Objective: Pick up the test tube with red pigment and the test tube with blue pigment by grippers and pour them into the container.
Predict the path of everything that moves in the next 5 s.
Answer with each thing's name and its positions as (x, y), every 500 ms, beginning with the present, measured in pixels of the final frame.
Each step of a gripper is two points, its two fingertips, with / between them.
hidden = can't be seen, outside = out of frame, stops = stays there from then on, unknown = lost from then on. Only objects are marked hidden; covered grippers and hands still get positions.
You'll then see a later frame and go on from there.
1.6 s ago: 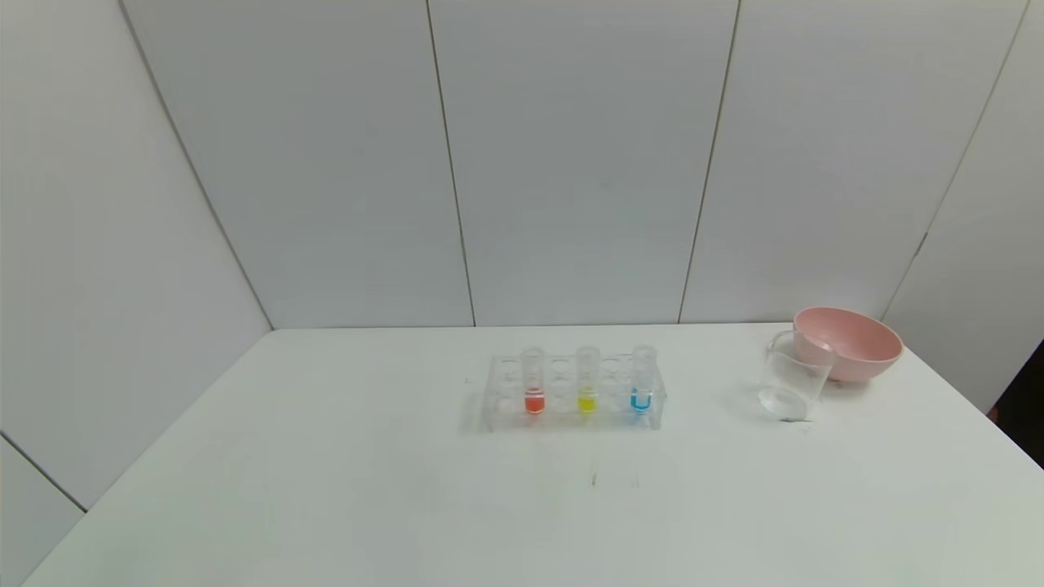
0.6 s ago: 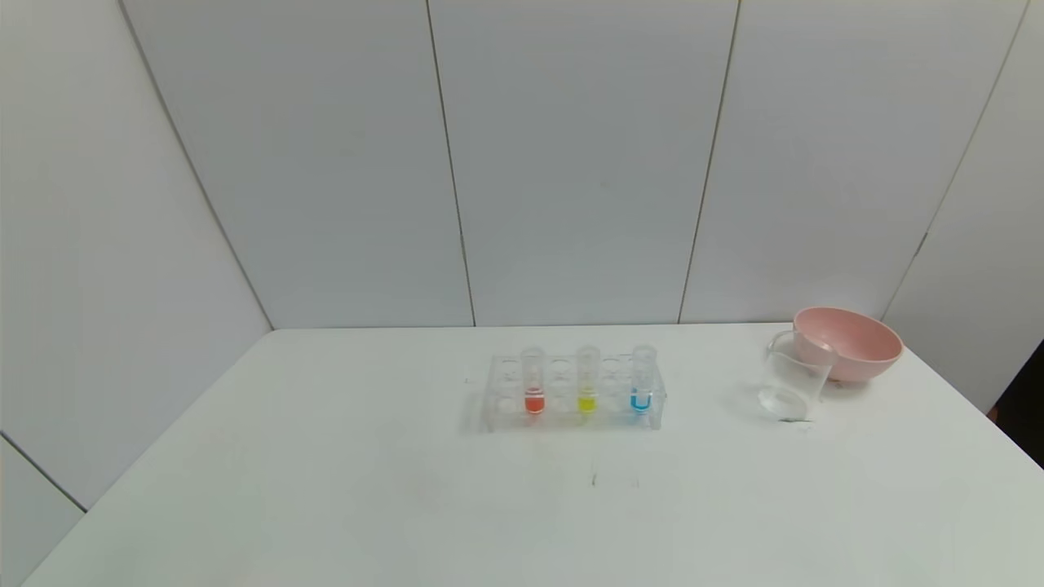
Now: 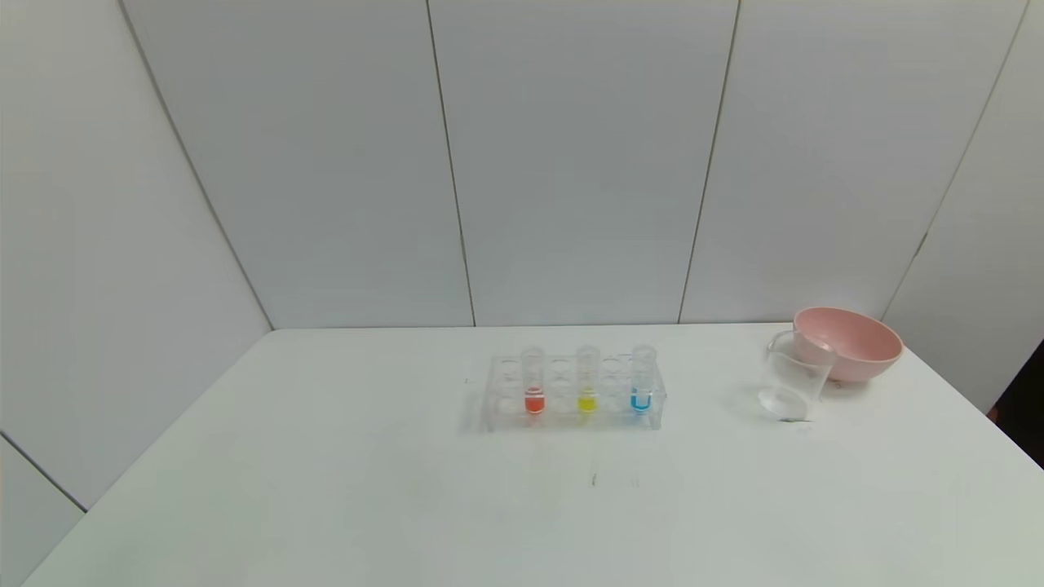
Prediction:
robot's right gripper: outside outside (1038, 466)/outside (862, 422)/(962, 412) (706, 458)/(799, 443) (596, 478)/(683, 457) (529, 438)/(614, 420) (508, 412)/(583, 397) (497, 395)/(569, 379) (499, 376)/(568, 361) (505, 370)/(572, 356)

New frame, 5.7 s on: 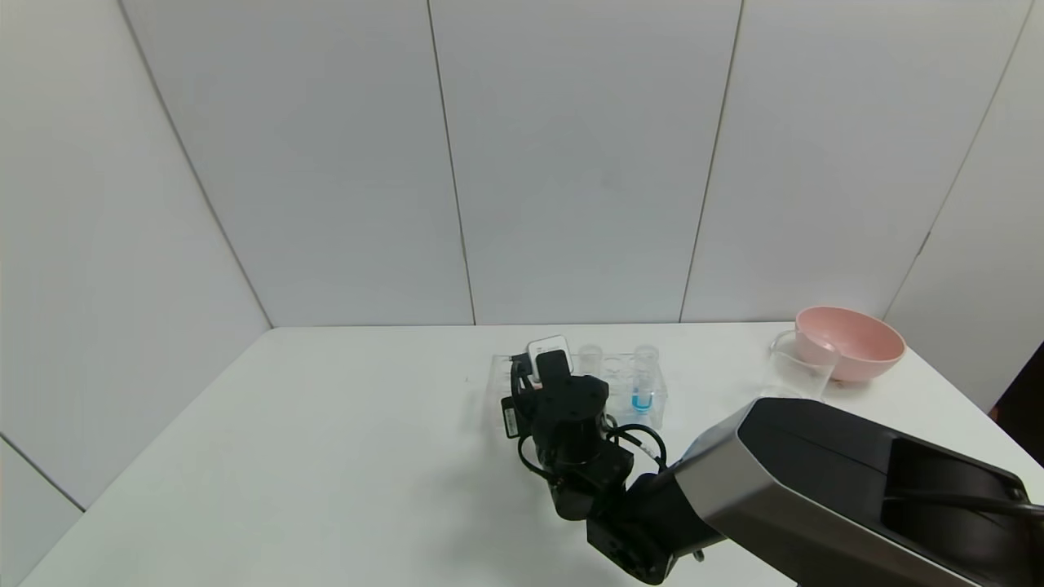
test tube with red pigment: hidden hidden hidden hidden hidden (669, 388) (767, 369) (880, 333) (913, 312) (897, 302) (866, 291)
robot's right gripper: (531, 367)/(549, 363) (531, 362)/(549, 358) (525, 326)/(544, 321) (521, 310)/(542, 305) (529, 322)/(550, 316) (598, 369)/(620, 357) (744, 359)/(762, 349) (870, 317)/(885, 311) (920, 292)/(936, 288) (887, 292)/(901, 285) (848, 284)/(860, 275)

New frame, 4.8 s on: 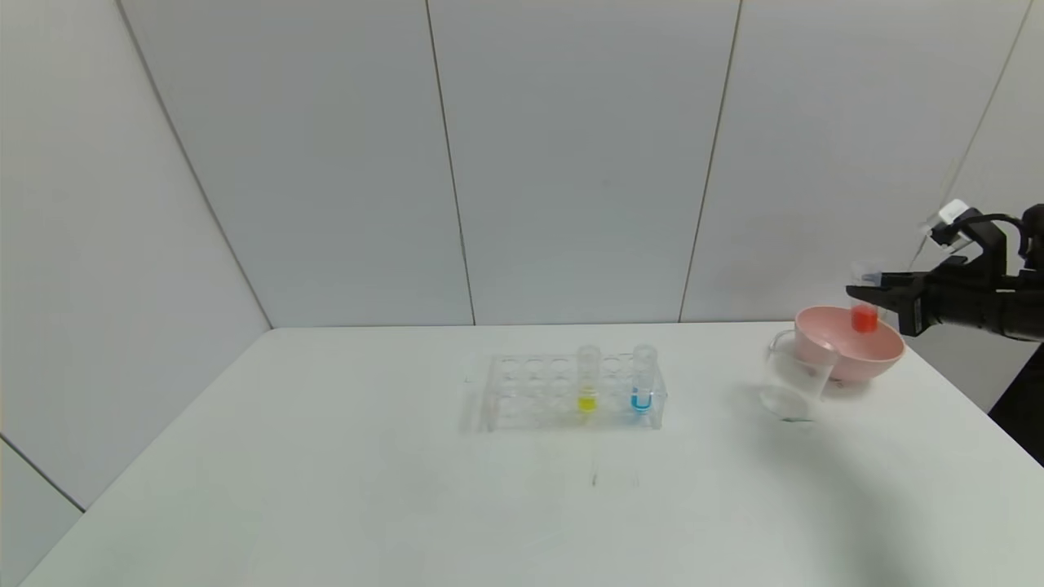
test tube with red pigment: (866, 297) (871, 288) (892, 303) (884, 316) (888, 321) (880, 320) (875, 314) (868, 313) (864, 314) (860, 316) (853, 309)
robot's right gripper: (856, 290)/(869, 282) (854, 283)/(864, 270) (872, 306)/(876, 288) (870, 321)/(871, 303) (872, 326)/(870, 308) (867, 330)/(864, 312) (870, 331)/(865, 313) (866, 329)/(862, 311) (870, 330)/(865, 312) (879, 325)/(872, 307) (865, 328)/(857, 310)

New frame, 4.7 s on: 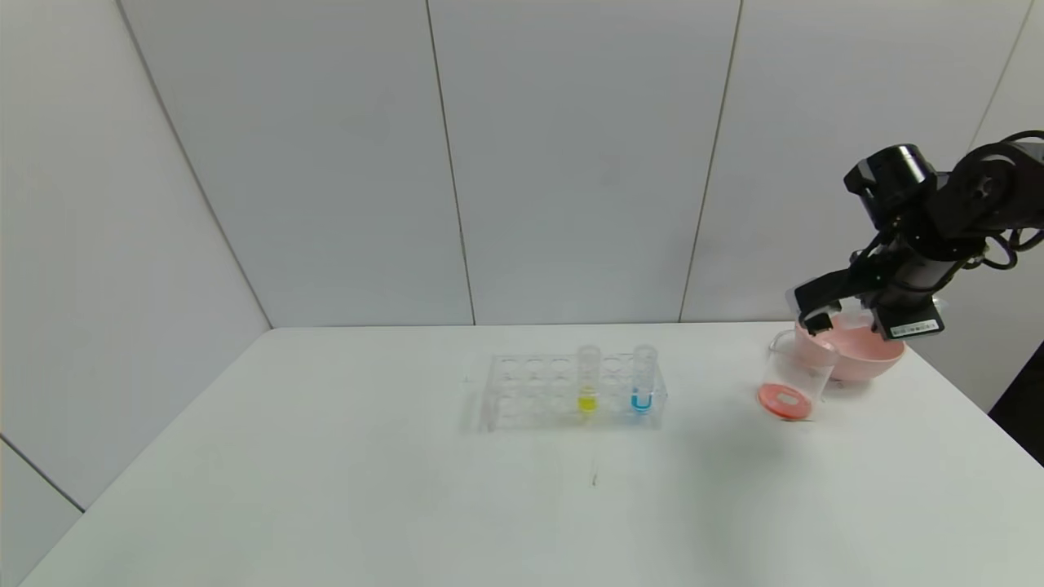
test tube with red pigment: (858, 316) (851, 306) (843, 296) (828, 252) (845, 171) (918, 163) (955, 218) (985, 271) (926, 289) (875, 299) (859, 323)
robot's right gripper: (874, 325)/(866, 307) (863, 329)/(854, 311) (828, 310)/(825, 292) (797, 262)/(805, 247) (829, 146)/(845, 139) (906, 154)/(923, 155) (973, 217)/(992, 218) (973, 256)/(994, 256) (903, 278)/(919, 278) (867, 286)/(882, 286) (860, 296)/(876, 296)

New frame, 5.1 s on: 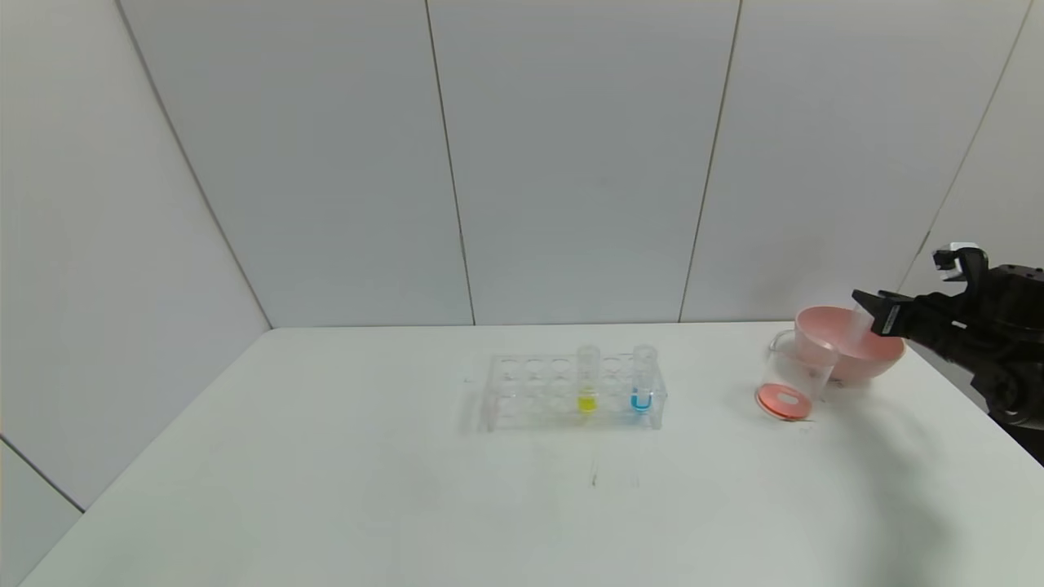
test tube with red pigment: (855, 331) (849, 337) (840, 340) stops
robot's right gripper: (857, 292)/(881, 293) (851, 282)/(895, 282) (856, 309)/(910, 310) (865, 357)/(937, 355) (788, 401)/(878, 398) (682, 412)/(768, 408) (630, 395)/(708, 390) (623, 374)/(695, 372) (618, 373)/(687, 369) (619, 371)/(685, 368) (641, 366)/(660, 365)

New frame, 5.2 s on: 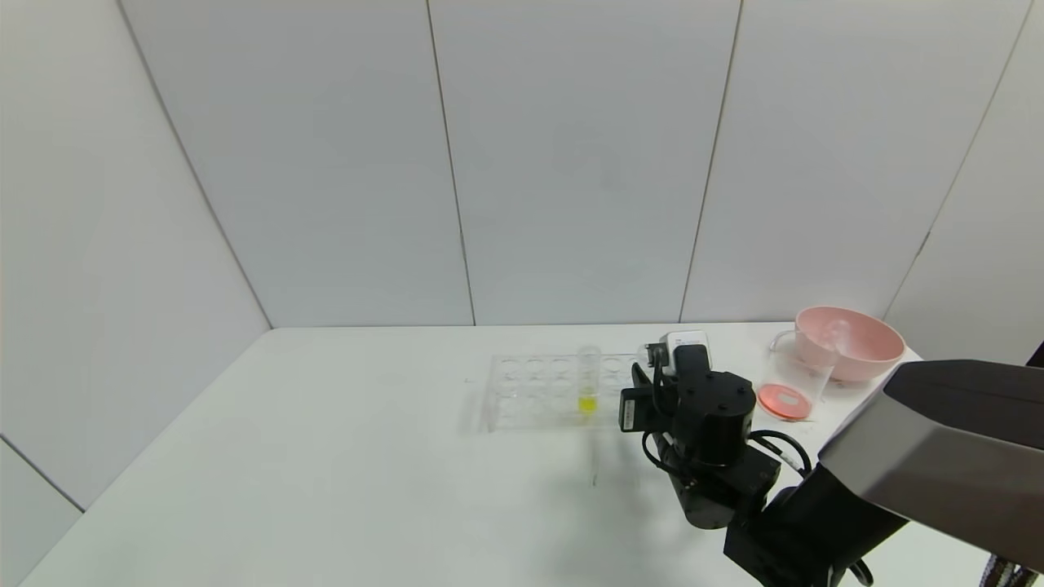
test tube with blue pigment: (646, 380) (648, 369) (652, 353) (657, 345) (687, 355) (768, 362) (882, 359) (933, 342) (901, 318) (883, 310) (889, 310)
robot's right gripper: (642, 366)/(659, 366) (643, 358)/(661, 357) (647, 330)/(666, 329) (648, 327)/(667, 326) (672, 333)/(691, 329) (780, 352)/(797, 347) (907, 341)/(922, 335) (948, 326)/(963, 318) (895, 309)/(905, 298) (868, 305)/(875, 292) (884, 302)/(888, 288)

